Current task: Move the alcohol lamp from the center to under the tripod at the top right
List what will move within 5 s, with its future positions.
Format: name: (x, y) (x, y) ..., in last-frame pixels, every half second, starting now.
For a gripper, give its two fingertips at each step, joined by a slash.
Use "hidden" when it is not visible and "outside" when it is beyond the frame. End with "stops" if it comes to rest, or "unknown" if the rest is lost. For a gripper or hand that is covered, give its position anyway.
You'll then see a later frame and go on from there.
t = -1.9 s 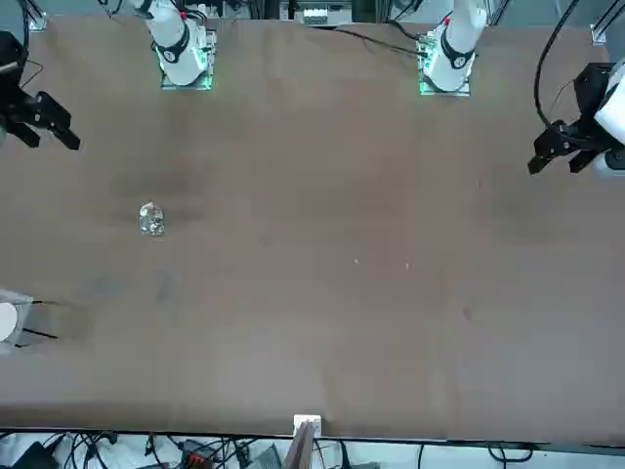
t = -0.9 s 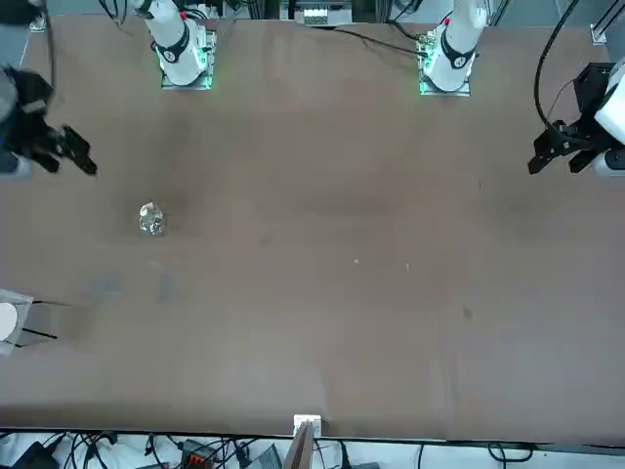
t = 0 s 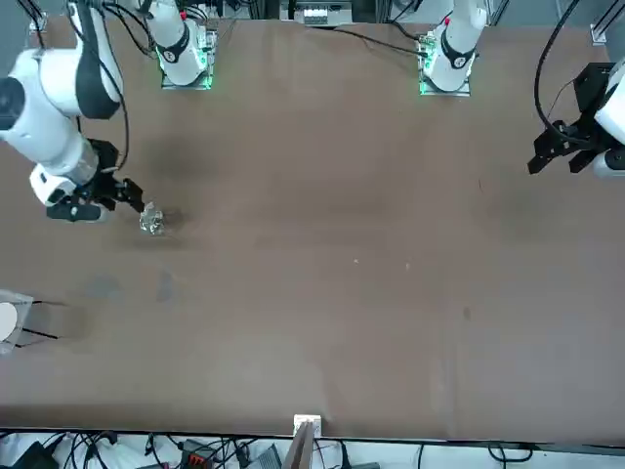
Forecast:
glass alcohol lamp: (151, 220) (151, 220) (151, 220) (151, 220) (151, 220) (151, 220) (151, 220) (149, 221) (117, 234) (77, 253) (61, 277)
left gripper: (142, 210)/(111, 209) (151, 213)/(123, 212) (154, 215)/(128, 214) (156, 217)/(131, 216) (157, 217)/(133, 216) (157, 217)/(137, 216) (156, 219)/(140, 218) (153, 220)/(138, 219) (121, 230)/(106, 228) (79, 249)/(66, 245) (63, 277)/(57, 274)

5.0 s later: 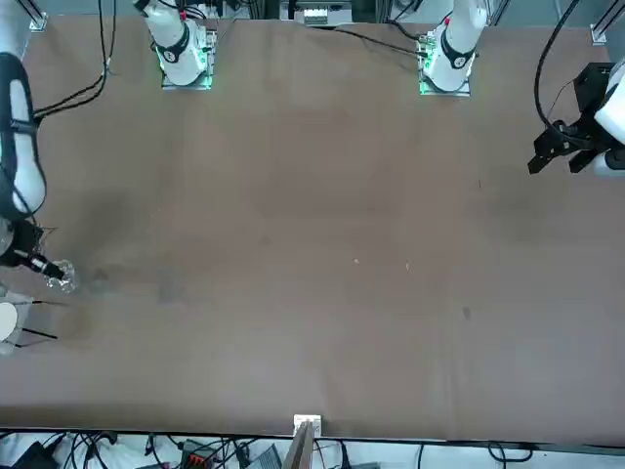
glass alcohol lamp: (61, 277) (59, 283) (59, 286) stops
left gripper: (63, 277)/(57, 274) (61, 285)/(54, 283) (61, 288)/(55, 286) (63, 289)/(56, 287) (63, 293)/(58, 287) (66, 284)/(60, 280) (71, 269)/(62, 269) (78, 258)/(65, 261) (85, 257)/(73, 260) (85, 258)/(72, 261) (83, 262)/(71, 265)

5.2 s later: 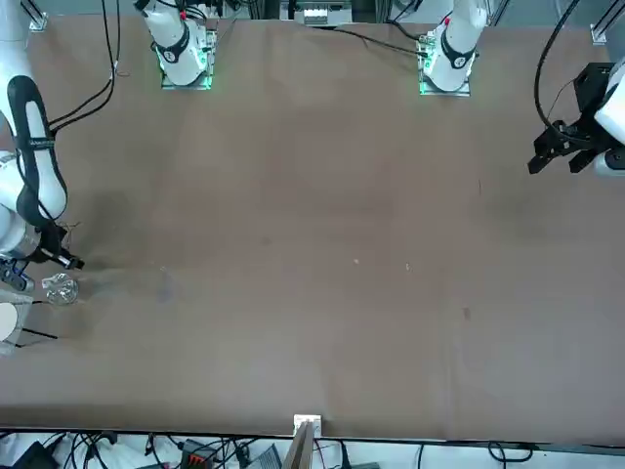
glass alcohol lamp: (61, 289) (61, 289) (60, 292) (51, 303) (46, 312) (43, 316) (41, 319) (38, 321) stops
left gripper: (83, 265)/(71, 267) (81, 270)/(69, 271) (77, 276)/(64, 277) (71, 290)/(58, 290) (67, 298)/(53, 299) (64, 304)/(50, 304) (63, 310)/(48, 309) (59, 314)/(45, 313) (59, 317)/(44, 315) (61, 315)/(46, 314) (63, 288)/(48, 291)

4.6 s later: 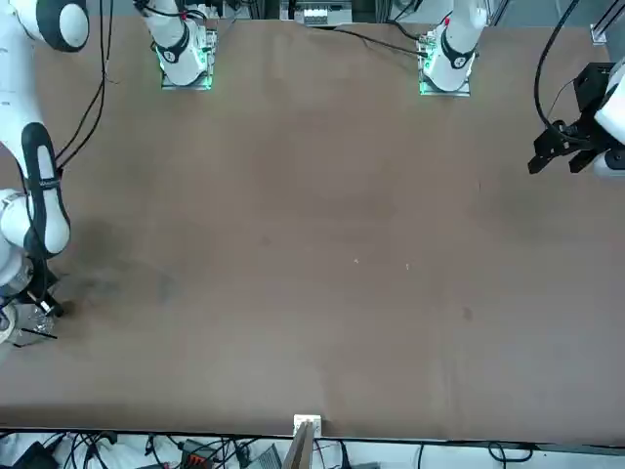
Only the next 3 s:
left gripper: (62, 314)/(48, 313) (63, 279)/(48, 284) (74, 243)/(59, 247) (73, 201)/(42, 197) (75, 166)/(36, 162) (78, 142)/(37, 138) (83, 132)/(45, 131)

